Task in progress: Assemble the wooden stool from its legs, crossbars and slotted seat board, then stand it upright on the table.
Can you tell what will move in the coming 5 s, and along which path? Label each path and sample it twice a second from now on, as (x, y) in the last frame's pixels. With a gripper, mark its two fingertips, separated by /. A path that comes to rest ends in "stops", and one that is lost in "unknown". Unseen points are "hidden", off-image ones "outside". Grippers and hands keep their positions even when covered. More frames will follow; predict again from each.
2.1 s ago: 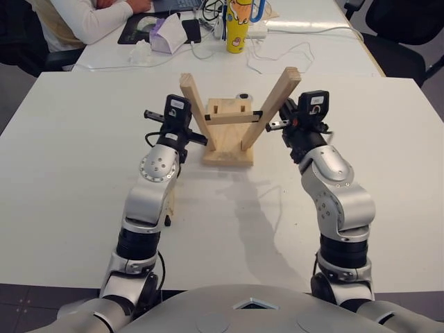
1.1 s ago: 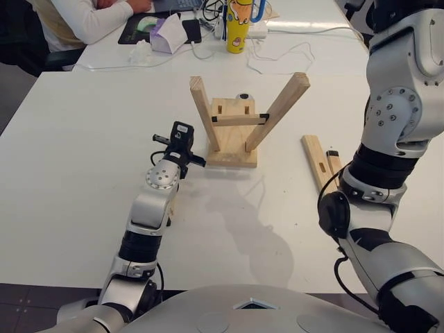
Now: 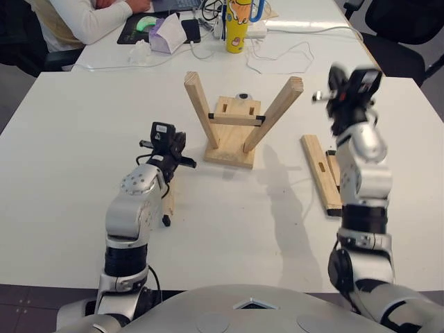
short wooden crossbar with black ends: (337, 172) hidden (337, 172) (337, 172) (337, 172) (338, 172) (342, 154) (347, 77) (317, 6) (233, 21) (205, 38)
left gripper: (177, 133)/(184, 133) (174, 157)/(191, 162) (174, 162)/(195, 167) (170, 166)/(192, 168) (172, 164)/(193, 168) (173, 163)/(195, 167) (173, 159)/(195, 163) (165, 124)/(187, 124) (166, 65)/(186, 60) (203, 26)/(215, 22) (197, 14)/(207, 10)
right gripper: (332, 66)/(339, 66) (319, 112)/(324, 112) (353, 115)/(358, 114) (337, 163)/(343, 160) (334, 172)/(345, 169) (334, 177)/(348, 174) (337, 160)/(350, 158) (339, 82)/(357, 81) (310, 14)/(331, 7) (232, 45)/(249, 25) (209, 66)/(224, 47)

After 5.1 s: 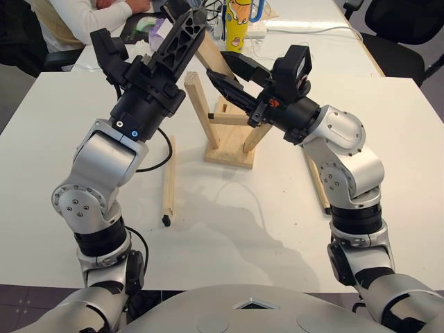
short wooden crossbar with black ends: (202, 42) (203, 46) (202, 49) (201, 52) (198, 52) (129, 26) (133, 111) (154, 140) (170, 143) (173, 155) (167, 151)
slotted wooden leg with black tip: (169, 180) (169, 180) (169, 180) (169, 180) (169, 180) (169, 180) (169, 180) (184, 182) (194, 184) (194, 184) (185, 177)
left gripper: (194, 13)/(204, 9) (189, 24)/(198, 21) (186, 27)/(195, 25) (183, 31)/(192, 28) (178, 28)/(187, 26) (97, 0)/(105, 0) (117, 95)/(124, 95) (146, 127)/(153, 126) (161, 130)/(167, 130) (162, 143)/(168, 142) (155, 140)/(162, 138)
right gripper: (207, 70)/(222, 51) (206, 73)/(221, 56) (206, 74)/(221, 57) (206, 74)/(221, 58) (201, 84)/(217, 58) (261, 8)/(277, 0) (237, 54)/(244, 48) (224, 75)/(228, 70) (224, 76)/(227, 71) (226, 74)/(229, 69) (265, 41)/(272, 38)

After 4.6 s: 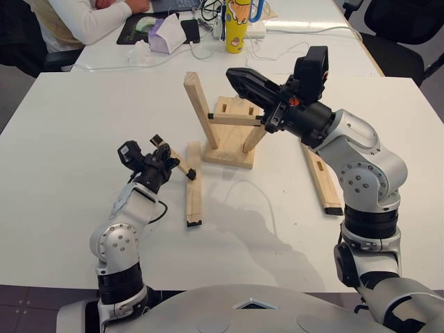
short wooden crossbar with black ends: (174, 157) (165, 149) (158, 142) (156, 143) (154, 143) (152, 144) (150, 147) (149, 154) (151, 155) stops
slotted wooden leg with black tip: (194, 184) (183, 176) (174, 169) (173, 170) (171, 171) (168, 172) (162, 173) stops
left gripper: (162, 146)/(168, 145) (154, 138)/(161, 136) (147, 132)/(154, 129) (144, 133)/(152, 130) (142, 133)/(150, 131) (140, 135)/(148, 132) (141, 139)/(149, 137) (141, 147)/(149, 146) (135, 135)/(149, 134) (118, 81)/(129, 81) (97, 46)/(104, 43)
right gripper: (226, 74)/(230, 69) (275, 33)/(282, 31) (315, 5)/(325, 5) (319, 33)/(327, 32) (323, 60)/(329, 59) (327, 82)/(331, 80) (326, 84)/(330, 82) (326, 85)/(330, 83) (326, 87)/(330, 85) stops

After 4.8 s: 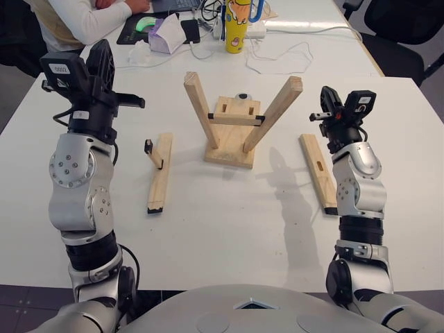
short wooden crossbar with black ends: (154, 155) (154, 151) (153, 147) (154, 146) (154, 148) (155, 148) (164, 144) (174, 68) (207, 12) (229, 23) (242, 59)
slotted wooden leg with black tip: (160, 173) (160, 170) (159, 166) (159, 165) (164, 166) (165, 166) (169, 162) (181, 90) (216, 32) (238, 34) (258, 53)
left gripper: (99, 42)/(106, 40) (95, 51)/(102, 49) (92, 61)/(98, 58) (145, 171)/(153, 172) (153, 171)/(172, 174) (156, 179)/(177, 180) (153, 178)/(171, 179) (159, 111)/(183, 119) (182, 59)/(209, 75) (198, 62)/(222, 82) (212, 79)/(231, 100)
right gripper: (323, 89)/(327, 86) (321, 87)/(325, 84) (320, 85)/(324, 83) (326, 92)/(330, 90) (325, 94)/(330, 92) (325, 94)/(330, 92) (327, 89)/(331, 86) (310, 39)/(319, 38) (284, 0)/(296, 0) (273, 7)/(283, 0) (273, 3)/(281, 0)

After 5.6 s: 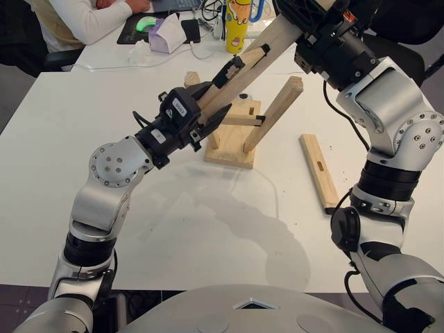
wooden seat board with two legs attached: (235, 123) (235, 123) (235, 123) (235, 123) (235, 123) (196, 108) (191, 105) (191, 105) (173, 103) stops
short wooden crossbar with black ends: (241, 66) (236, 24) (295, 13) (316, 17) (313, 21) (309, 28) (308, 30) (307, 28) (307, 28) (304, 29) (301, 29)
slotted wooden leg with black tip: (264, 56) (262, 49) (321, 44) (341, 48) (337, 53) (333, 58) (333, 58) (332, 57) (332, 56) (330, 57) (328, 56)
left gripper: (212, 82)/(232, 104) (202, 70)/(226, 95) (190, 114)/(210, 134) (208, 151)/(222, 166) (223, 142)/(237, 154) (170, 121)/(180, 128) (173, 134)/(187, 141) (221, 130)/(237, 140) (157, 119)/(169, 123) (137, 124)/(151, 128) (150, 132)/(163, 134)
right gripper: (273, 0)/(279, 0) (287, 0)/(293, 0) (349, 7)/(356, 4) (368, 18)/(375, 14) (364, 24)/(372, 19) (360, 29)/(368, 24) (359, 30)/(367, 26) (358, 28)/(366, 24) (358, 27)/(366, 23) (354, 28)/(362, 24) (353, 28)/(361, 23)

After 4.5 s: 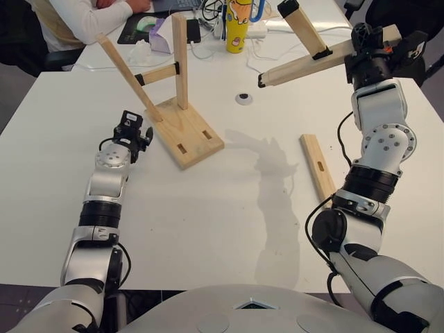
wooden seat board with two legs attached: (172, 105) (172, 105) (173, 105) (175, 106) (210, 120) (230, 121) (232, 121) stops
short wooden crossbar with black ends: (304, 29) (301, 29) (299, 29) (300, 29) (303, 29) (316, 25) (293, 70) (262, 127) (259, 128) (262, 125) (260, 128)
slotted wooden leg with black tip: (330, 57) (328, 56) (326, 56) (328, 55) (330, 56) (351, 46) (329, 79) (296, 123) stops
left gripper: (137, 124)/(151, 128) (150, 132)/(163, 134) (162, 139)/(175, 141) (169, 145)/(182, 146) (185, 156)/(195, 160) (203, 159)/(212, 163) (203, 148)/(213, 151) (200, 135)/(210, 137) (199, 133)/(209, 135) stops
right gripper: (354, 28)/(362, 24) (353, 28)/(361, 23) (351, 27)/(359, 21) (352, 25)/(360, 20) (355, 27)/(363, 22) (374, 6)/(384, 4) (343, 44)/(350, 40) (299, 97)/(302, 90) (296, 95)/(300, 87) (302, 96)/(305, 89) (299, 88)/(309, 88)

